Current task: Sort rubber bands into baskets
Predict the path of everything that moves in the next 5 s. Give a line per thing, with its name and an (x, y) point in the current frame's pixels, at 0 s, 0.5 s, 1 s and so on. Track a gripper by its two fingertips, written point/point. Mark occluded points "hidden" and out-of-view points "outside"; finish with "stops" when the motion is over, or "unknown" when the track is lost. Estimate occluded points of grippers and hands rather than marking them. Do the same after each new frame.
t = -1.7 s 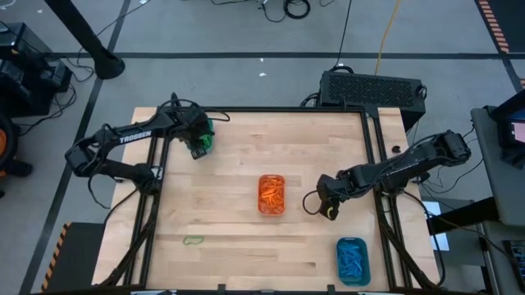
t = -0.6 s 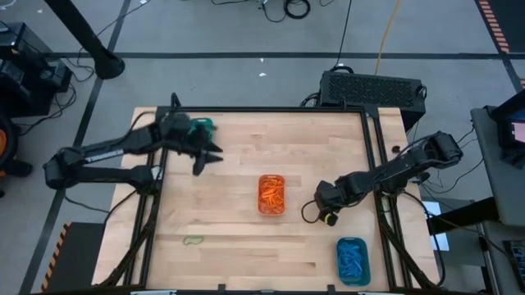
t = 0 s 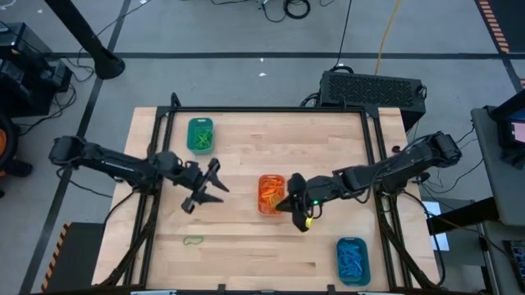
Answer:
green rubber band: (274, 201) (249, 213) (241, 217) (241, 216) (241, 216) (241, 215) (240, 214) hidden hidden (203, 139) (203, 139)
robot's left gripper: (229, 190)/(224, 200) (238, 207)/(231, 217) (242, 211)/(236, 221) (244, 207)/(239, 218) (244, 207)/(239, 217) (243, 210)/(239, 216) (241, 212)/(241, 213) (223, 145)/(223, 145) (204, 134)/(204, 134) (199, 137)/(204, 141) (215, 178)/(216, 183)
robot's right gripper: (277, 209)/(277, 208) (245, 225)/(245, 225) (239, 226)/(239, 226) (239, 227)/(239, 227) (239, 226)/(239, 226) (240, 218)/(240, 218) (244, 217)/(243, 212) (258, 197)/(259, 188) (258, 198)/(259, 189) (260, 200)/(261, 191) (260, 208)/(261, 199)

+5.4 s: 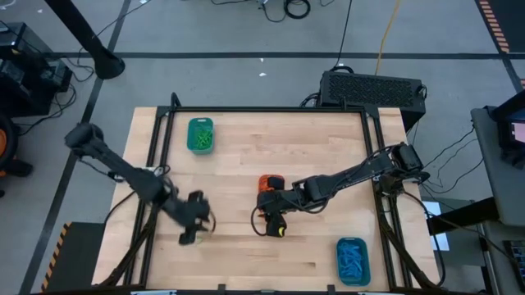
green rubber band: (194, 240) hidden hidden (216, 203) (209, 152) (204, 140) stops
robot's left gripper: (210, 220)/(209, 228) (204, 234)/(202, 242) (198, 236)/(198, 239) (214, 203)/(214, 203) (205, 141)/(205, 141) (198, 127)/(198, 127) (198, 128)/(201, 131) (194, 131)/(199, 137) (215, 149)/(217, 155) (221, 160)/(221, 167) (218, 157)/(219, 164)
robot's right gripper: (259, 215)/(259, 206) (257, 215)/(258, 206) (258, 215)/(258, 206) (258, 214)/(257, 205) (257, 207)/(256, 198) (260, 198)/(260, 190) (261, 199)/(261, 190) (267, 196)/(267, 187) (280, 189)/(281, 180) (296, 181)/(297, 173) (308, 166)/(310, 159)

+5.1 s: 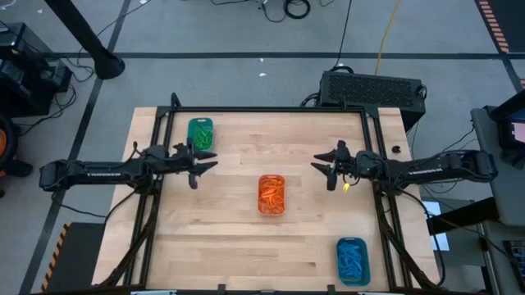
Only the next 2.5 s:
robot's left gripper: (217, 156)/(218, 163) (213, 152)/(214, 158) (211, 147)/(213, 153) stops
robot's right gripper: (310, 164)/(312, 157) (320, 170)/(321, 163) (324, 164)/(326, 158) stops

